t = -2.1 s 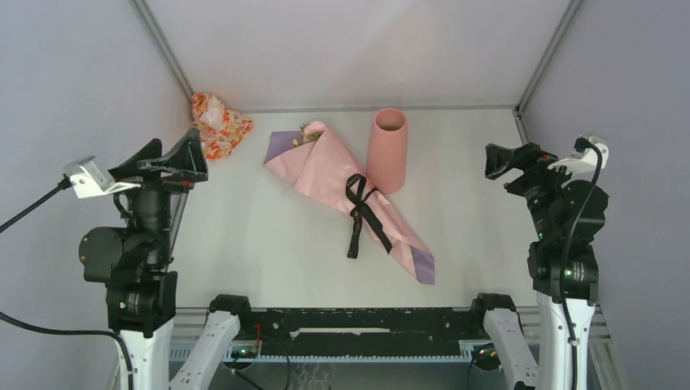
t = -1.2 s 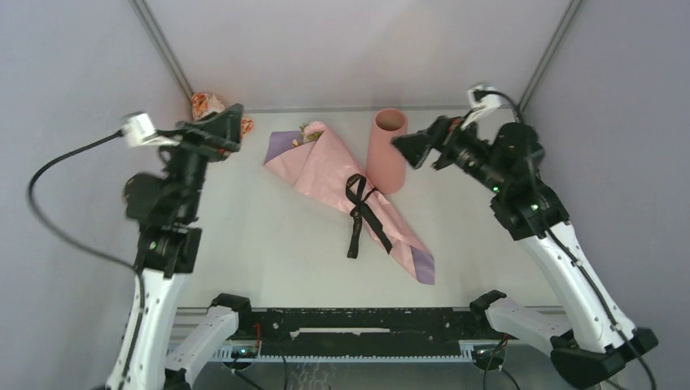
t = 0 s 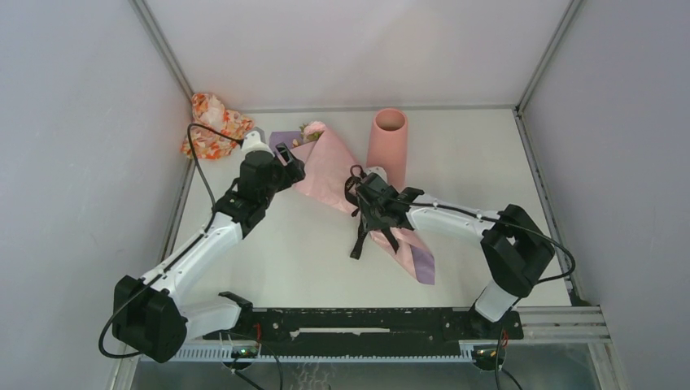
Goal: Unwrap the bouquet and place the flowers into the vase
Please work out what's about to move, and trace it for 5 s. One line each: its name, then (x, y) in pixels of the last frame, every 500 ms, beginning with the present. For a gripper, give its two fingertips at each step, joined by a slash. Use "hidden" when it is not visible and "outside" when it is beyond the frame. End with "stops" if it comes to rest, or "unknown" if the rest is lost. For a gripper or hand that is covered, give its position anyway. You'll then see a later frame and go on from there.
robot's left gripper: (281, 172)/(301, 163) (285, 172)/(304, 163) (286, 172)/(305, 164) (286, 178)/(305, 170) (285, 176)/(304, 168) (295, 178)/(316, 175) (295, 180)/(316, 177) (294, 180)/(315, 177) (294, 180)/(315, 177) (307, 181)/(329, 182) (345, 203)/(365, 210)
robot's right gripper: (367, 224)/(378, 221) (378, 229)/(390, 226) (384, 235)/(388, 234) (380, 246)/(387, 244) (383, 242)/(383, 242) (382, 217)/(388, 216) (374, 247)/(387, 243) (368, 244)/(379, 241) (372, 241)/(372, 241) (380, 212)/(380, 212) (385, 206)/(385, 206)

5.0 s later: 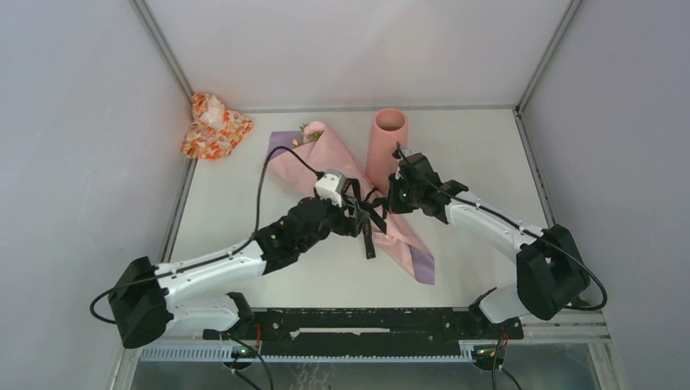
black ribbon: (365, 211) (365, 211) (365, 210) (365, 210) (363, 210) (360, 210) (356, 208) (359, 204) (366, 203) (342, 206) (328, 218)
robot's left gripper: (349, 206)/(368, 213) (375, 222)/(391, 226) (383, 230)/(397, 231) (376, 224)/(392, 223) (373, 229)/(382, 228) (372, 226)/(372, 226) (337, 230)/(337, 230) (292, 215)/(292, 215) (265, 218)/(265, 218) (195, 222)/(195, 222) (188, 230)/(195, 220)
robot's right gripper: (385, 206)/(385, 206) (387, 203)/(387, 203) (389, 200)/(389, 200) (388, 200)/(388, 200) (388, 200)/(388, 200) (387, 202)/(387, 202) (391, 200)/(391, 200) (426, 195)/(426, 195) (461, 192)/(461, 192) stops

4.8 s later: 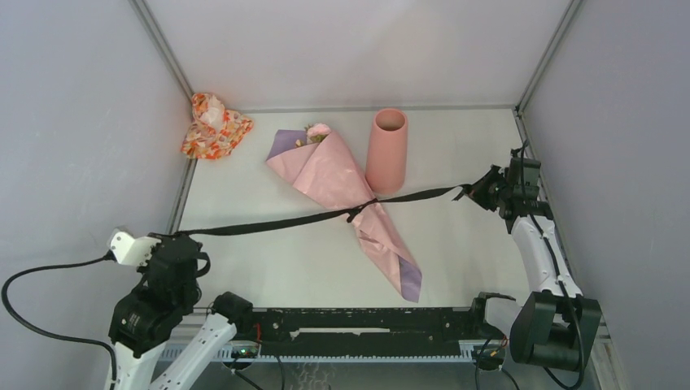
black ribbon: (318, 217) (340, 219) (348, 219) stops
robot's left gripper: (180, 234)/(181, 232) (253, 200)/(259, 196) (324, 218)/(328, 218) (341, 213)/(347, 214) (347, 216)/(354, 217) (350, 213)/(356, 214) (350, 220)/(356, 221) (347, 218)/(353, 219) (348, 218)/(355, 220) (354, 218)/(354, 218) (345, 211)/(345, 211)
robot's right gripper: (465, 190)/(465, 190) (453, 180)/(465, 188) (413, 189)/(426, 194) (405, 190)/(418, 194) (403, 190)/(415, 194) (400, 190)/(413, 195) (399, 191)/(411, 195) (397, 192)/(409, 196) (392, 192)/(404, 196) (381, 200)/(393, 203) (360, 210)/(369, 212)

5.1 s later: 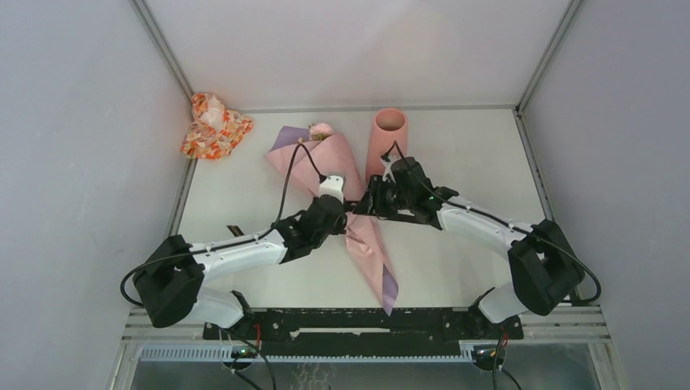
pink paper-wrapped bouquet: (337, 199) (335, 200) (333, 200) (331, 200) (327, 202) (324, 203) (320, 205) stops
black ribbon: (346, 219) (344, 219) (342, 220) (340, 221) (334, 223) (327, 225) (321, 227) (319, 227) stops
robot's left gripper: (343, 213)/(343, 213) (340, 214)/(340, 214) (336, 217)/(336, 217) (333, 218)/(333, 218) (324, 224)/(324, 224) (321, 232)/(321, 232) (313, 232)/(313, 232) (289, 221)/(289, 221) (302, 230)/(302, 230) (315, 237)/(315, 237) (307, 242)/(316, 243)
robot's right gripper: (354, 211)/(363, 212) (347, 212)/(354, 213) (350, 208)/(357, 209) (349, 207)/(355, 208) (344, 212)/(351, 213) (330, 218)/(340, 218) (332, 222)/(341, 223) (335, 224)/(345, 225) (333, 224)/(347, 225) (336, 225)/(336, 225) (337, 222)/(337, 222)

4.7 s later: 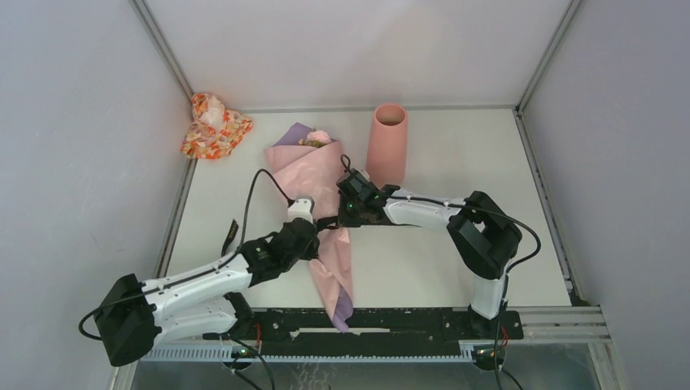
robot's left gripper: (314, 241)/(318, 241) (302, 239)/(315, 239) (305, 234)/(316, 235) (307, 235)/(316, 236) (305, 229)/(314, 230) (307, 231)/(315, 232) (306, 229)/(306, 229) (291, 227)/(291, 227) (270, 225)/(270, 225) (275, 222)/(275, 222) (279, 218)/(279, 218)
robot's right gripper: (337, 225)/(337, 225) (337, 223)/(337, 223) (336, 224)/(336, 224) (334, 225)/(334, 225) (333, 226)/(333, 226) (331, 226)/(331, 226) (334, 229)/(334, 229) (349, 231)/(349, 231) (370, 230)/(370, 230) (344, 223)/(354, 221) (315, 220)/(324, 216)

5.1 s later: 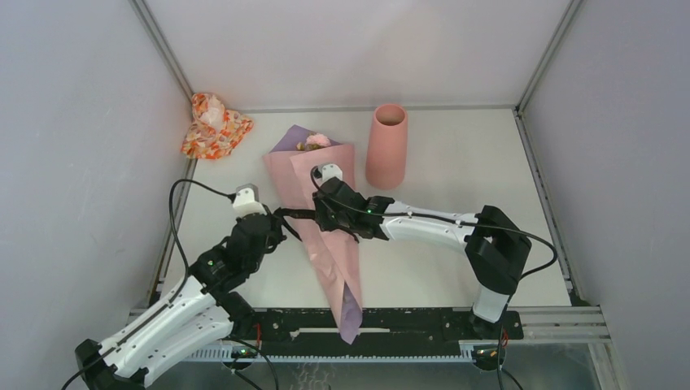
robot's left gripper: (279, 218)/(279, 218) (266, 220)/(266, 220) (262, 219)/(262, 219) (265, 217)/(265, 217) (265, 217)/(265, 217) (264, 217)/(264, 217) (253, 217)/(253, 217) (255, 193)/(255, 193) (261, 199)/(265, 198) (261, 214)/(265, 212) (262, 216)/(266, 214)
robot's right gripper: (317, 220)/(322, 217) (341, 213)/(341, 213) (331, 227)/(340, 223) (316, 231)/(324, 226) (311, 226)/(315, 223) (329, 216)/(329, 216) (372, 218)/(372, 218) (339, 225)/(350, 221) (321, 223)/(333, 218) (323, 240)/(335, 234) (332, 232)/(344, 226)

